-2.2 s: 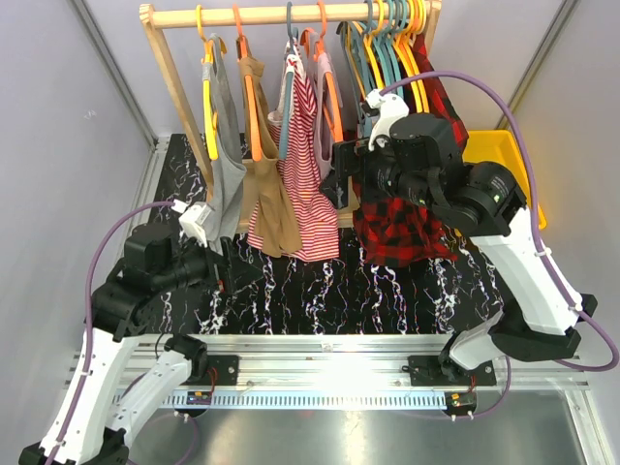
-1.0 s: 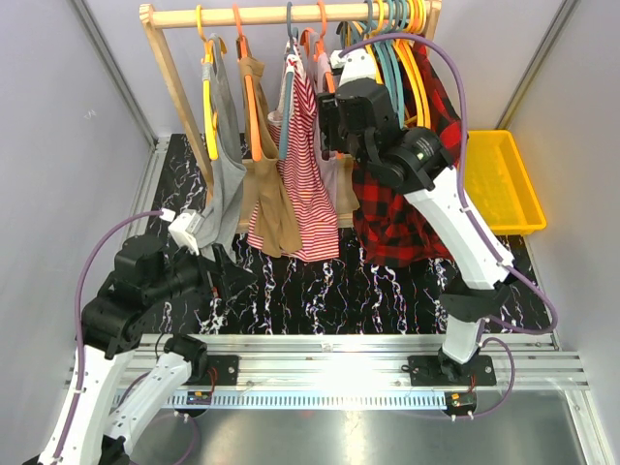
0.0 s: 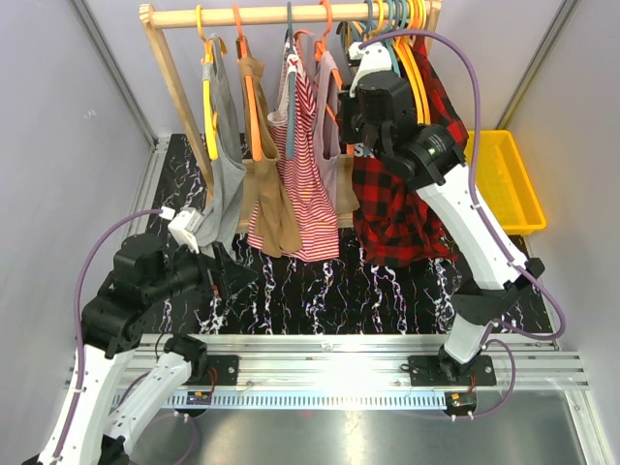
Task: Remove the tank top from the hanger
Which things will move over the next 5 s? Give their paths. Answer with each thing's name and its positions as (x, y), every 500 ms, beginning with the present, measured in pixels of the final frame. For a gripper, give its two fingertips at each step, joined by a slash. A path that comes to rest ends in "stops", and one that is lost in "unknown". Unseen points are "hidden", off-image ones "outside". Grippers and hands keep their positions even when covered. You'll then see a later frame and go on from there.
mauve tank top: (325, 124) (339, 121) (359, 154) (379, 226) (378, 289) (361, 325) (344, 327) (345, 325) (349, 321) (353, 322) (356, 322)
orange hanger: (329, 79) (349, 76) (379, 139) (404, 219) (383, 268) (347, 295) (327, 297) (327, 282) (338, 263) (321, 266) (283, 273)
red and white striped tank top: (300, 170) (309, 169) (313, 170) (309, 171) (310, 167) (313, 163) stops
brown tank top: (265, 169) (274, 160) (274, 155) stops
robot's left gripper: (230, 266)/(256, 273) (232, 263)/(258, 268) (236, 246)/(262, 251) (256, 214)/(275, 229) (289, 196)/(309, 222) (303, 247)/(306, 283) (308, 296)/(308, 296) (310, 266)/(311, 267) (344, 256)/(345, 257) (325, 276)/(325, 277) (276, 266)/(278, 267)
robot's right gripper: (341, 117)/(346, 116) (364, 104)/(370, 103) (409, 175)/(415, 174) (460, 273)/(464, 271) (452, 313)/(453, 309) (421, 325)/(421, 321) (406, 308)/(407, 304) (409, 269)/(439, 261) (357, 270)/(383, 265) (384, 270)/(384, 270) (405, 292)/(405, 292)

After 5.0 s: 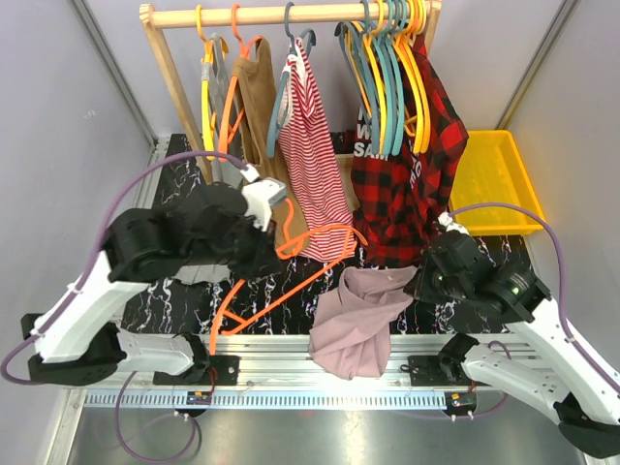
mauve tank top: (356, 322) (355, 332) (366, 331) (413, 303) (461, 244) (489, 195) (491, 174) stops
orange hanger: (284, 273) (270, 270) (247, 274) (257, 280) (272, 283) (278, 286) (285, 294) (294, 305) (297, 316) (308, 307) (335, 264)
robot's left gripper: (279, 266)/(280, 267) (255, 258)/(256, 259) (233, 266)/(235, 267) (252, 276)/(253, 277) (267, 278)/(268, 279) (264, 281)/(264, 282) (275, 292)/(276, 293) (284, 301)/(285, 302) (279, 319)/(279, 321) (303, 301)/(303, 302) (290, 262)/(302, 285)
robot's right gripper: (407, 290)/(407, 290) (354, 324)/(386, 322) (366, 329)/(371, 330) (413, 278)/(414, 279) (481, 222)/(482, 223) (516, 119)/(526, 128) (470, 161)/(499, 186) (392, 257)/(405, 260) (384, 304)/(384, 287) (383, 330)/(375, 315) (376, 321)/(375, 320)

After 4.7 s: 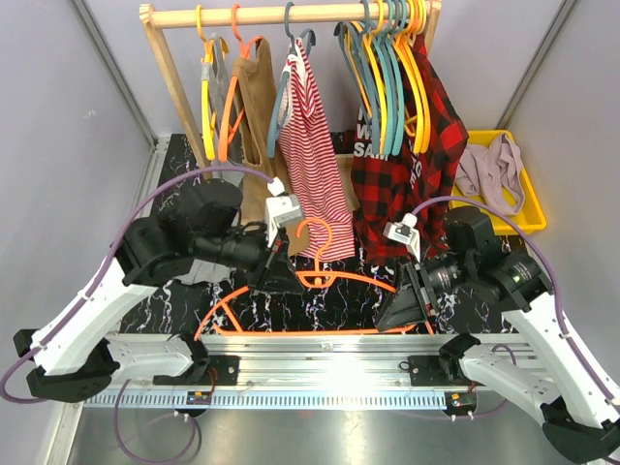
orange hanger: (316, 295) (353, 235) (410, 147) (362, 93) (352, 75) (350, 74) (347, 75) (348, 70) (349, 76) stops
robot's left gripper: (303, 285)/(303, 286) (256, 241)/(285, 262) (177, 235)/(213, 238) (204, 242)/(239, 245) (210, 241)/(245, 245) (212, 242)/(247, 247) (214, 243)/(248, 248) (213, 244)/(246, 249) (213, 244)/(247, 249) (210, 247)/(242, 252) (207, 253)/(238, 258)
robot's right gripper: (378, 328)/(376, 323) (378, 307)/(378, 305) (431, 219)/(435, 217) (376, 148)/(380, 147) (356, 114)/(360, 114) (353, 122)/(357, 121) (351, 123)/(356, 122) (346, 160)/(387, 155) (285, 234)/(323, 217) (259, 172)/(302, 169) (287, 136)/(294, 136)

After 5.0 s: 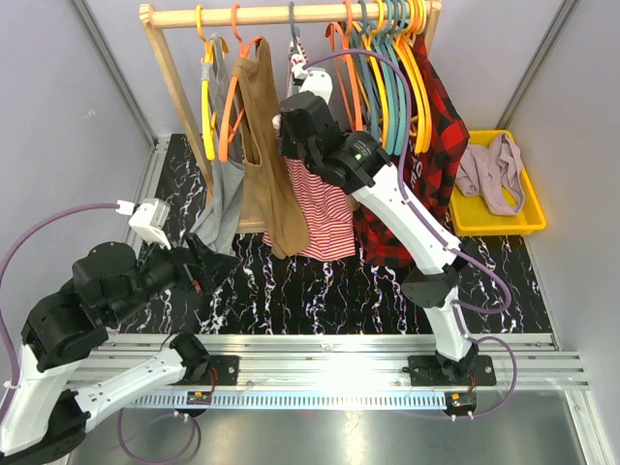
red and white striped tank top: (313, 163) (313, 163) (313, 157) (317, 157) (350, 173) (440, 228) (375, 290) (366, 289) (366, 289) (355, 284) (366, 287)
blue-grey hanger: (294, 80) (299, 79) (304, 75) (319, 82) (375, 111) (458, 152) (348, 231) (341, 231) (342, 232) (356, 236) (382, 232)
brown tank top: (270, 157) (271, 160) (269, 160) (263, 156) (255, 158) (261, 201) (263, 213) stops
robot's left gripper: (207, 253)/(238, 258) (211, 256)/(242, 260) (211, 255)/(243, 259) (216, 253)/(249, 258) (225, 242)/(258, 248) (240, 219)/(274, 231) (300, 239)/(324, 261) (282, 223)/(318, 238) (285, 221)/(316, 232) (278, 223)/(278, 223) (249, 242)/(282, 250)
robot's right gripper: (282, 136)/(296, 137) (314, 127)/(318, 126) (327, 121)/(331, 120) (317, 108)/(321, 108) (382, 181)/(385, 180) (487, 242)/(490, 240) (390, 271)/(393, 270) (381, 271)/(383, 270) (379, 274)/(381, 273) (396, 277)/(399, 276) (430, 292)/(431, 290)

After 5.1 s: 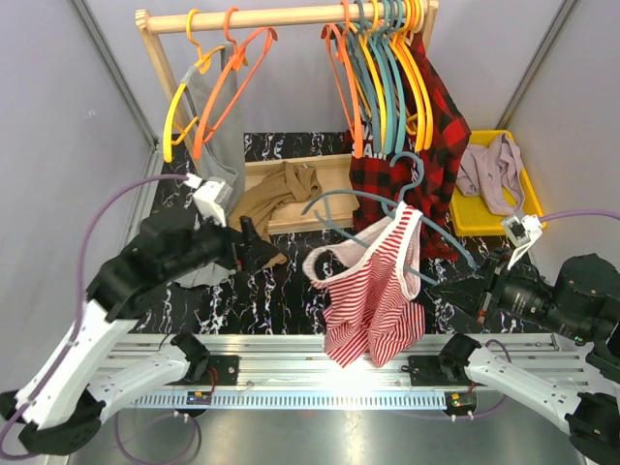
red and white striped tank top: (371, 289) (367, 316) (353, 327) (350, 331) (351, 328) (352, 328) (365, 320) (408, 281) (488, 224) (490, 158) (488, 176)
blue-grey hanger: (390, 231) (344, 279) (321, 307) (315, 310) (310, 267) (266, 232) (243, 223) (254, 222) (269, 225) (285, 240) (299, 268)
robot's left gripper: (248, 238)/(277, 248) (235, 251)/(259, 271) (248, 307)/(252, 338) (255, 336)/(255, 338) (270, 288)/(271, 289) (240, 263)/(242, 264) (217, 267)/(220, 267) (230, 269)/(232, 269) (242, 269)/(244, 270) (250, 276)/(252, 277) (258, 300)/(259, 301)
robot's right gripper: (432, 286)/(434, 284) (405, 321)/(406, 319) (396, 337)/(395, 334) (377, 312)/(392, 291) (402, 260)/(438, 263) (340, 311)/(373, 306) (344, 345)/(355, 345) (411, 293)/(415, 295) (492, 229)/(494, 234) (485, 135)/(505, 163) (461, 199)/(488, 225)

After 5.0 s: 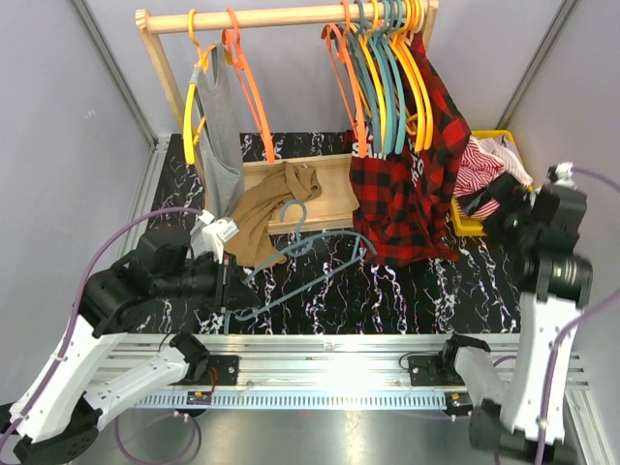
blue-grey hanger: (298, 266) (314, 295) (312, 313) (347, 220) (337, 121) (335, 82) (333, 78) (333, 75) (333, 77) (331, 78) (325, 78)
robot's left gripper: (258, 300)/(259, 301) (258, 331)/(258, 332) (251, 342)/(251, 345) (188, 278)/(221, 281) (183, 274)/(218, 273) (186, 271)/(220, 268) (185, 275)/(219, 272) (184, 274)/(217, 271) (181, 275)/(214, 272) (184, 281)/(217, 277) (182, 284)/(214, 280)
robot's right gripper: (461, 199)/(488, 225) (388, 274)/(398, 273) (389, 313)/(388, 311) (401, 240)/(405, 238) (398, 143)/(404, 141) (358, 97)/(364, 96) (348, 112)/(355, 111) (296, 231)/(330, 212) (263, 238)/(294, 239) (246, 180)/(272, 194) (260, 192)/(285, 208)

